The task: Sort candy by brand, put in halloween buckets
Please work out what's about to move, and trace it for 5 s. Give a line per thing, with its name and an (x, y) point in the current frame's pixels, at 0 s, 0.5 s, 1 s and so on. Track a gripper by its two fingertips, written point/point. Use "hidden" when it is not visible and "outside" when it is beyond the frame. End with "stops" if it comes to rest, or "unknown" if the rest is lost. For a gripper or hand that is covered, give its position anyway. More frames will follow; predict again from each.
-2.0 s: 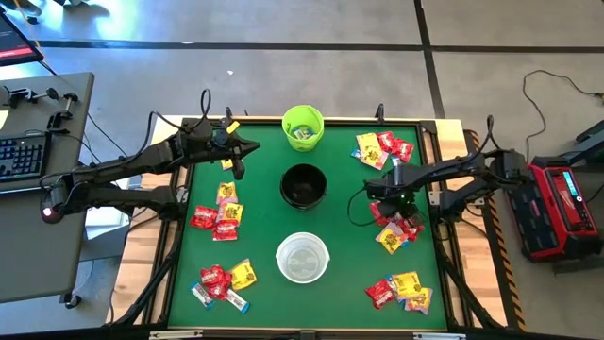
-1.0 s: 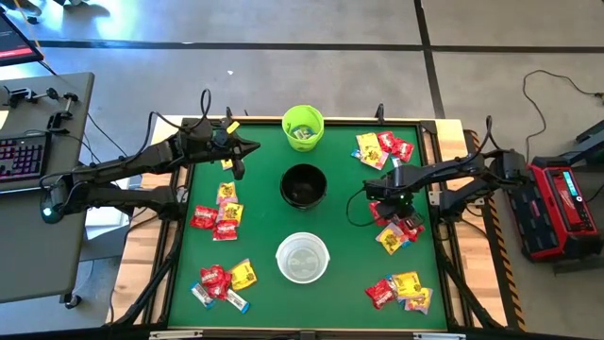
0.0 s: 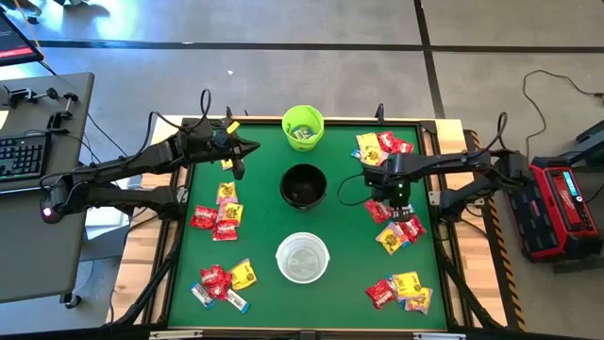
white and blue candy roll: (403, 212) (403, 212) (403, 212) (402, 212) (401, 211) (399, 208) (353, 195) (325, 194) (325, 194) (325, 194) (332, 200)
robot's right gripper: (397, 206)/(397, 206) (397, 216)/(394, 205) (397, 220)/(393, 208) (394, 216)/(394, 213) (395, 215)/(394, 213) (391, 212)/(390, 210) (353, 193)/(353, 193) (336, 170)/(336, 170) (332, 189)/(335, 182) (323, 186)/(326, 181) (342, 195)/(345, 192)

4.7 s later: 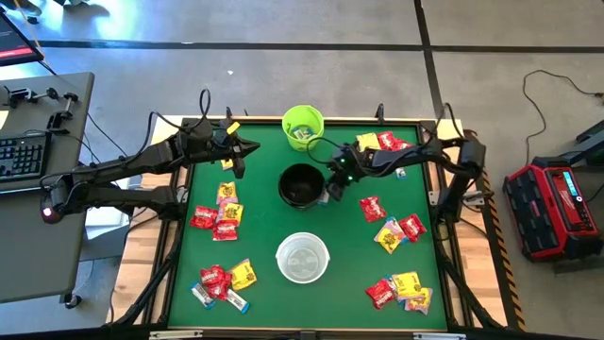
white and blue candy roll: (326, 194) (336, 204) (340, 208) (340, 208) (340, 208) (341, 206) (347, 193) (346, 181) (335, 188) (329, 191) (329, 191)
robot's right gripper: (328, 189)/(330, 185) (346, 194)/(349, 190) (347, 201)/(350, 197) (344, 195)/(346, 191) (343, 202)/(344, 198) (344, 199)/(344, 199) (347, 187)/(347, 187) (349, 175)/(349, 175) (342, 166)/(342, 166) (347, 178)/(348, 175) (334, 183)/(345, 182)

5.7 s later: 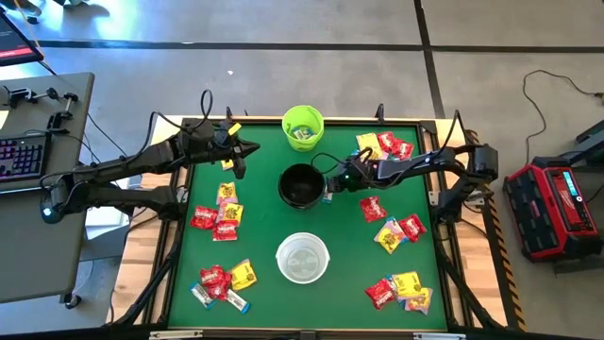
white and blue candy roll: (328, 191) (328, 191) (328, 191) (334, 190) (340, 189) (344, 189) (346, 192) (347, 196) (348, 197) hidden hidden
robot's right gripper: (333, 184)/(342, 183) (335, 180)/(335, 180) (331, 185)/(331, 185) (346, 178)/(346, 178) (347, 182)/(350, 175) (341, 176)/(341, 176) (356, 186)/(356, 186) (353, 198)/(352, 189) (345, 204)/(342, 192) (346, 206)/(343, 196) (345, 203)/(344, 201)

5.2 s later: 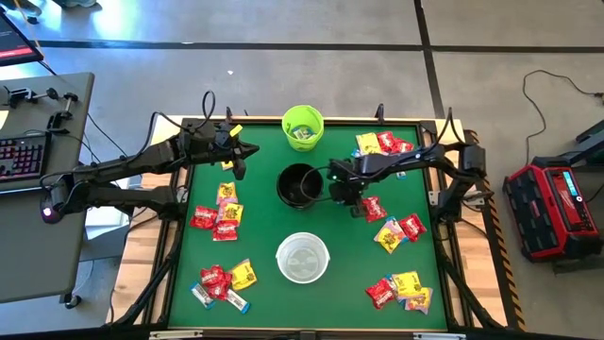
robot's left gripper: (259, 148)/(259, 148) (259, 148)/(259, 148) (259, 148)/(259, 148) (259, 148)/(259, 148) (259, 148)/(259, 148) (259, 148)/(259, 148) (259, 148)/(259, 148) (259, 149)/(259, 149) (261, 159)/(261, 159) (251, 215)/(251, 215) (239, 259)/(238, 260)
robot's right gripper: (344, 202)/(343, 199) (338, 188)/(338, 187) (332, 166)/(332, 166) (327, 159)/(327, 159) (312, 129)/(312, 129) (306, 116)/(306, 116) (310, 134)/(310, 134) (329, 141)/(329, 141) (355, 167)/(355, 167) (359, 173)/(359, 173) (360, 174)/(360, 174)

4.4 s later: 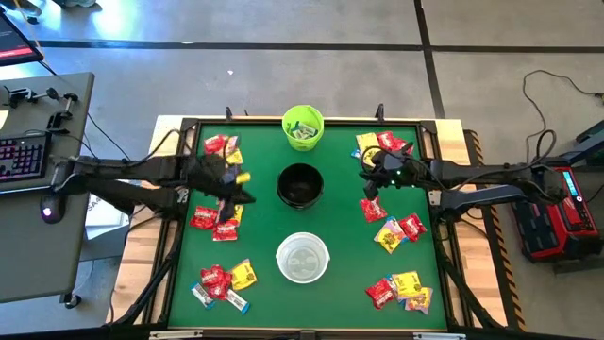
robot's left gripper: (255, 203)/(255, 203) (239, 251)/(239, 251) (252, 286)/(249, 293) (256, 303)/(253, 313) (245, 303)/(241, 313) (245, 301)/(240, 311) (243, 303)/(238, 312) (240, 304)/(238, 308) (239, 288)/(239, 289) (248, 232)/(248, 233) (265, 159)/(266, 160)

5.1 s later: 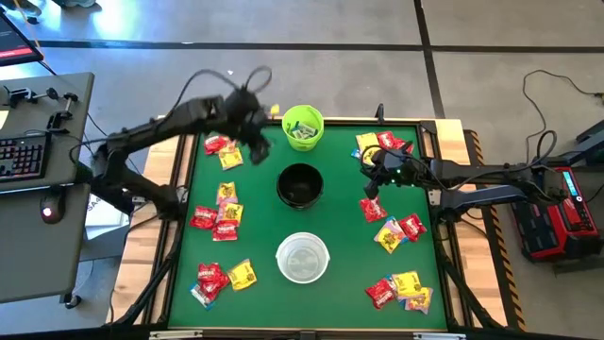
white and blue candy roll: hidden (293, 127) hidden hidden hidden hidden (305, 132) stops
robot's left gripper: (270, 143)/(270, 144) (299, 104)/(299, 105) (308, 113)/(308, 113) (308, 119)/(309, 120) (308, 118)/(310, 122) (312, 119)/(314, 125) (311, 114)/(314, 119) (292, 120)/(295, 125) (280, 129)/(284, 134) stops
robot's right gripper: (361, 170)/(361, 170) (361, 169)/(361, 169) (363, 165)/(363, 165) (364, 162)/(364, 162) (365, 161)/(365, 161) (368, 162)/(371, 161) (368, 160)/(377, 156) (391, 170)/(402, 169) (394, 174)/(406, 172) (398, 177)/(403, 176) (388, 180)/(391, 179)

